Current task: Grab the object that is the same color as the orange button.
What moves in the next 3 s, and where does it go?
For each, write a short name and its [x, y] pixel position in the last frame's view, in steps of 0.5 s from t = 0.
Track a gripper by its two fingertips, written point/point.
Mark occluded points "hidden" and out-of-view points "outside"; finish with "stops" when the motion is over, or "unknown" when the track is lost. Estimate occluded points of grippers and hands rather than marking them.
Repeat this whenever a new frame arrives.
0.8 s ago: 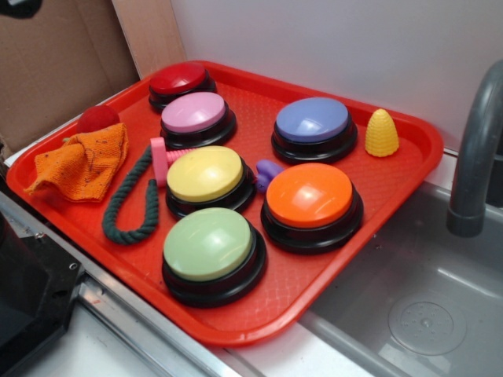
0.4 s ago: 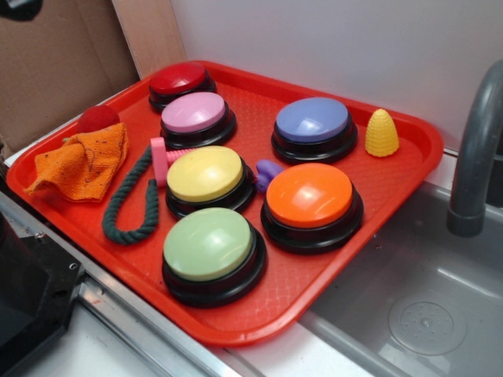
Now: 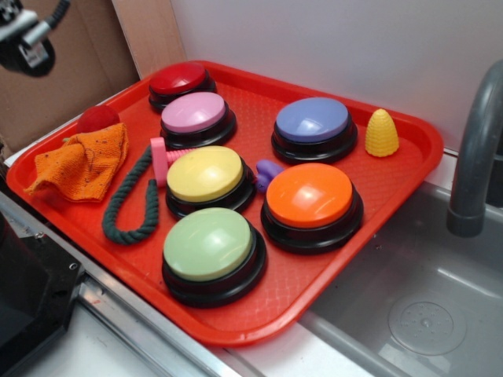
orange cloth: [81, 163] [81, 163] [80, 163] [81, 165] [86, 166] [73, 147] [79, 94]
robot's right gripper: outside/[42, 65] [4, 99]/[56, 118] [28, 140]/[75, 151] [59, 166]/[99, 172] [75, 174]/[103, 178] [65, 161]/[85, 162] [77, 109]/[97, 108]

